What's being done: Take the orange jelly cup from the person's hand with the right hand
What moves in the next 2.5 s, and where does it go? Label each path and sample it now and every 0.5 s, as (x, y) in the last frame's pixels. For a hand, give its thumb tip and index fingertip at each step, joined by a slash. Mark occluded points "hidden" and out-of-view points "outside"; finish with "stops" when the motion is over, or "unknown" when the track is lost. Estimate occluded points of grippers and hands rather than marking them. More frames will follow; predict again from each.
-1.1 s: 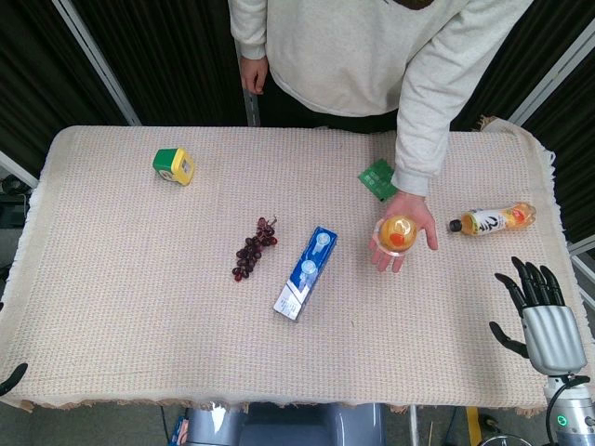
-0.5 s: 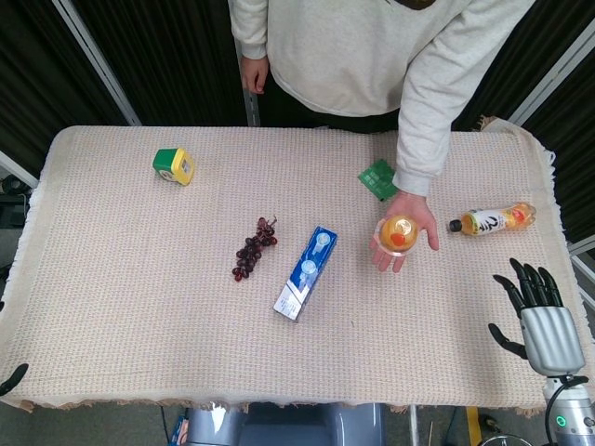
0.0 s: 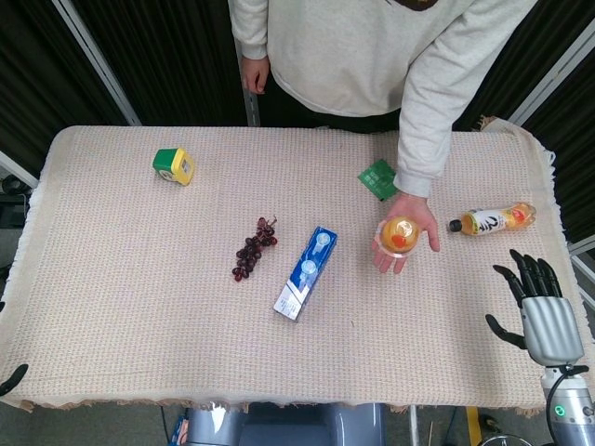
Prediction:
orange jelly cup: (398, 236) (398, 236) (397, 236) (399, 231) (406, 229) (468, 269)
right robot hand: (487, 316)/(494, 267) (430, 272)/(436, 211) (374, 258)/(375, 205) (381, 235)/(388, 217) (387, 235)/(393, 219) (447, 273)/(456, 260)

